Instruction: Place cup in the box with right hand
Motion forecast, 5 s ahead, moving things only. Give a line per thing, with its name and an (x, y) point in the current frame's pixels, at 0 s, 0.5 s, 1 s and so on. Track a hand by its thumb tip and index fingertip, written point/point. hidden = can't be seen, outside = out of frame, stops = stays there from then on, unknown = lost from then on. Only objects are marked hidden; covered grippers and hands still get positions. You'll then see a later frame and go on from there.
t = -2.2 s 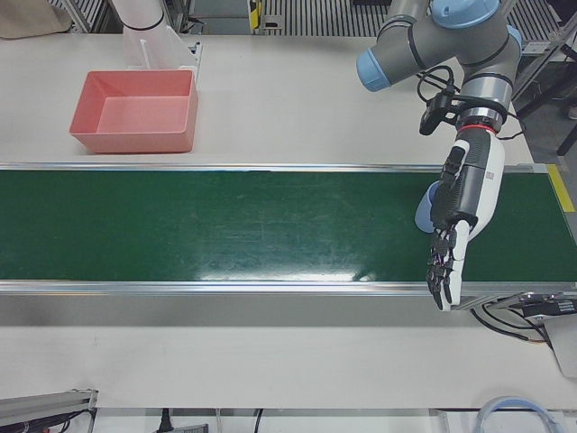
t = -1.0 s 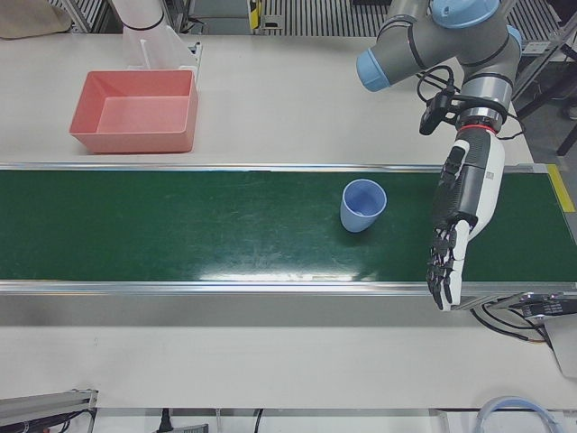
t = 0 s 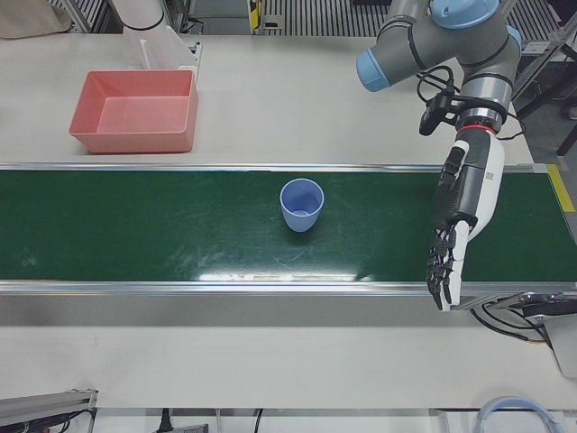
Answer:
blue plastic cup: (302, 205) (264, 205) (226, 204) (188, 204) (156, 204) (129, 204) (91, 204) (53, 203) (22, 203) hidden hidden

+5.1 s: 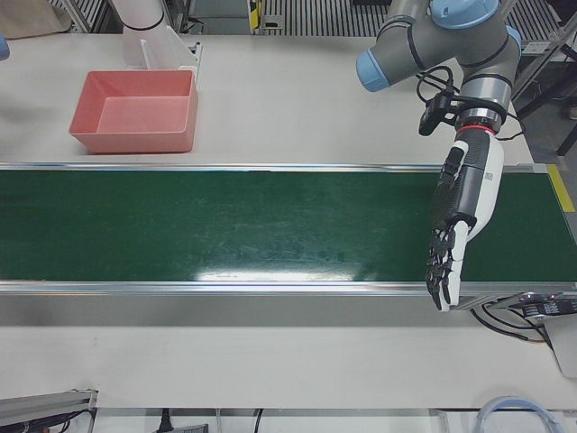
blue plastic cup: hidden hidden hidden hidden hidden hidden (30, 58) (70, 79) (122, 107) (147, 120) (146, 119)
left robot hand: outside outside outside outside outside outside (34, 27)/(50, 83) (61, 43)/(67, 90) (94, 64)/(90, 99) (111, 75)/(101, 104) outside

